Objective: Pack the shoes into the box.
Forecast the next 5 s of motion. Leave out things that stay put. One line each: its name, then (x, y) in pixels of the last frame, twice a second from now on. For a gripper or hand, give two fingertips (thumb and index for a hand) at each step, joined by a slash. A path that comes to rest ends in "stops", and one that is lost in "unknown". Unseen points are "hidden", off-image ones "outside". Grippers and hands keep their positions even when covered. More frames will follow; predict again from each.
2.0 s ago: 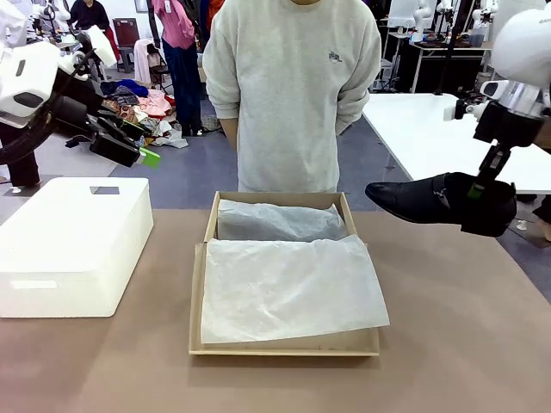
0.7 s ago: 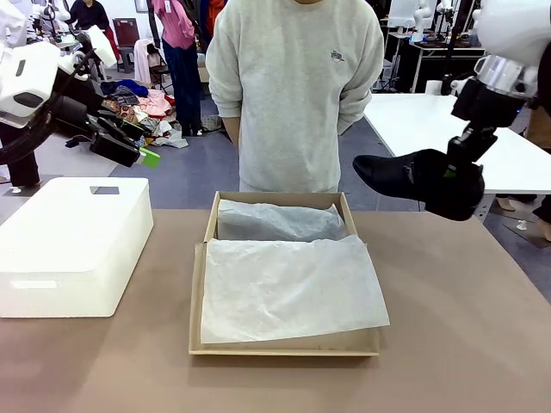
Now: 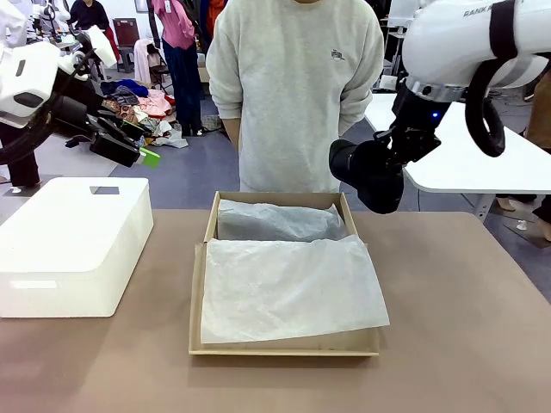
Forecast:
black leather shoe: (368, 174) (370, 177) (357, 178) (330, 181) (303, 187) (291, 191) (292, 192) (294, 194) (288, 198) (275, 205) (275, 208)
robot's right gripper: (393, 176)/(391, 176) (394, 178)/(392, 178) (386, 175)/(383, 175) (349, 181)/(347, 181) (320, 193)/(318, 192) (308, 197)/(306, 196) (307, 197)/(306, 196) (293, 200)/(292, 199) (279, 203)/(279, 202) (258, 213)/(258, 212) (259, 214)/(259, 213)

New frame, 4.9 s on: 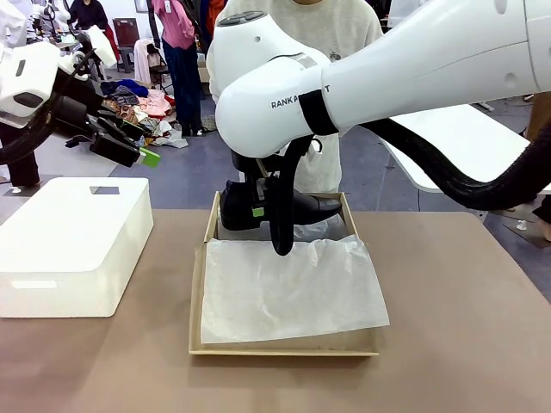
black leather shoe: (275, 207) (275, 210) (276, 214) (276, 218) (275, 224) (275, 231) (275, 239) stops
white tissue paper: (290, 287) (290, 287) (290, 287) (290, 287) (289, 286) (286, 283) (283, 280) stops
robot's right gripper: (259, 214)/(258, 213) (259, 216)/(259, 214) (256, 220)/(256, 218) (256, 224)/(256, 222) (254, 231)/(254, 230) (253, 236)/(254, 230) (253, 230)/(256, 209) (251, 225)/(256, 196) (252, 226)/(257, 197) (275, 208)/(266, 180) (346, 191)/(307, 175)

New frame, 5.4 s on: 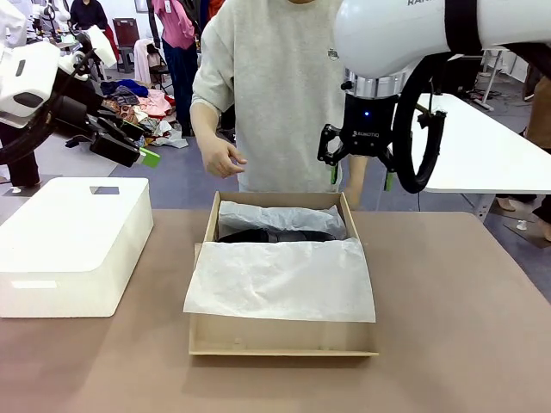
black leather shoe: (275, 242) (275, 242) (282, 225) (281, 232) (280, 238) hidden hidden hidden hidden hidden hidden
white tissue paper: (282, 279) (282, 279) (282, 278) (283, 276) (283, 274) (283, 253) (282, 218) (281, 209) (279, 217) (278, 225) (277, 227)
hand on the left: (246, 162)/(244, 170) (268, 229)/(257, 236) (275, 209)/(265, 218) (270, 222)/(257, 235) (265, 235)/(249, 252) (268, 217)/(255, 234) (274, 179)/(272, 192) (271, 158)/(271, 171) (262, 148)/(259, 164) (252, 137)/(246, 157) outside
hand on the right: (342, 205)/(346, 216) (293, 158)/(291, 170) (301, 165)/(300, 179) (302, 168)/(302, 183) (304, 172)/(304, 186) (303, 161)/(306, 179) (303, 140)/(308, 164) (305, 138)/(313, 162) (311, 148)/(318, 169) (316, 159)/(324, 176) outside
robot's right gripper: (386, 189)/(337, 182) (382, 190)/(334, 182) (388, 184)/(339, 179) (432, 166)/(389, 169) (453, 178)/(431, 188) (455, 190)/(445, 198) (448, 195)/(448, 196) (447, 196)/(446, 197) (431, 199)/(432, 199) (435, 210)/(435, 210) (434, 210)/(435, 211)

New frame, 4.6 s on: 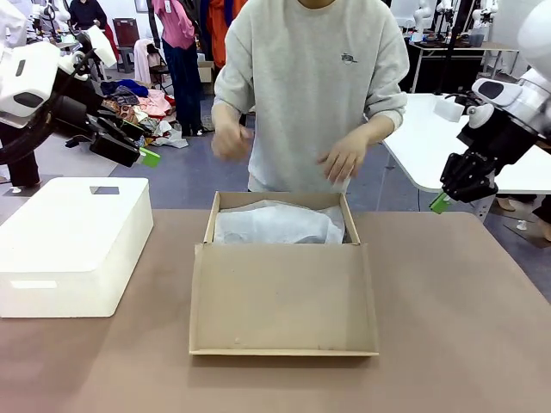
robot's right gripper: (435, 210)/(435, 211) (434, 210)/(435, 211) (424, 219)/(424, 219) (407, 239)/(407, 239) (403, 250)/(404, 251) (401, 252)/(402, 252) (386, 264)/(387, 264) (377, 279)/(377, 279) (370, 289)/(370, 289) (362, 294)/(363, 294) (358, 294)/(359, 295)

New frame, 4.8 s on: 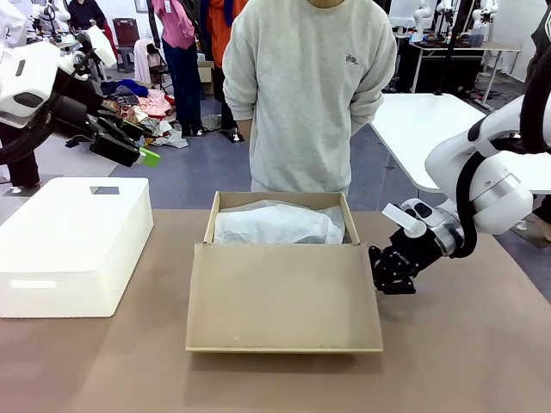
cardboard shoebox with hinged lid: (283, 274) (283, 263) (282, 239) (282, 217) (282, 223) (282, 237) stops
hand on the left: outside outside outside outside outside outside outside outside (247, 198)/(241, 210) (237, 199)/(232, 211) (230, 200)/(225, 212)
robot's left gripper: (156, 161)/(141, 136) (156, 161)/(141, 136) (156, 161)/(141, 136) (156, 161)/(141, 136) (156, 161)/(141, 136) (156, 161)/(141, 136) (156, 161)/(141, 136) (156, 161)/(141, 136) (164, 164)/(145, 143) (202, 158)/(179, 144) (226, 172)/(211, 163)
robot's right gripper: (358, 296)/(359, 296) (360, 286)/(360, 287) (356, 258)/(357, 258) (356, 233)/(357, 234) (356, 213)/(357, 213) (355, 206)/(355, 207) (356, 208)/(356, 208) (357, 199)/(357, 199) (360, 188)/(362, 196) (378, 178)/(382, 200) (395, 178)/(399, 207)

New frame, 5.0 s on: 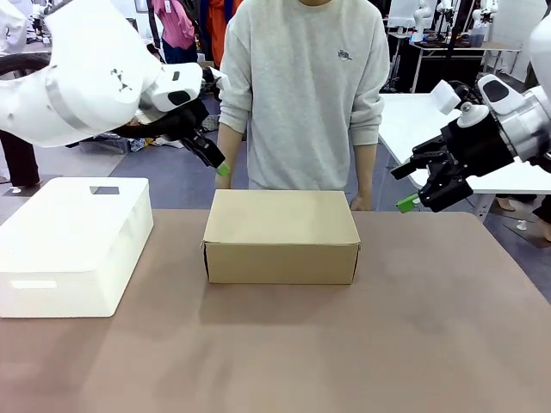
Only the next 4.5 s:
hand on the left: (230, 200)/(225, 212) (231, 202)/(226, 212) (234, 202)/(229, 213) (240, 202)/(235, 213) stops
robot's left gripper: (226, 172)/(211, 163) (230, 164)/(228, 162) (229, 164)/(229, 164) (237, 170)/(237, 169) (254, 176)/(254, 176) (267, 178)/(266, 178) (271, 182)/(271, 182) (280, 196)/(279, 196) (280, 196)/(280, 196) (274, 174)/(274, 174)
robot's right gripper: (395, 178)/(399, 207) (397, 177)/(401, 208) (397, 178)/(401, 208) (401, 168)/(397, 196) (428, 149)/(414, 180) (439, 134)/(422, 168) stops

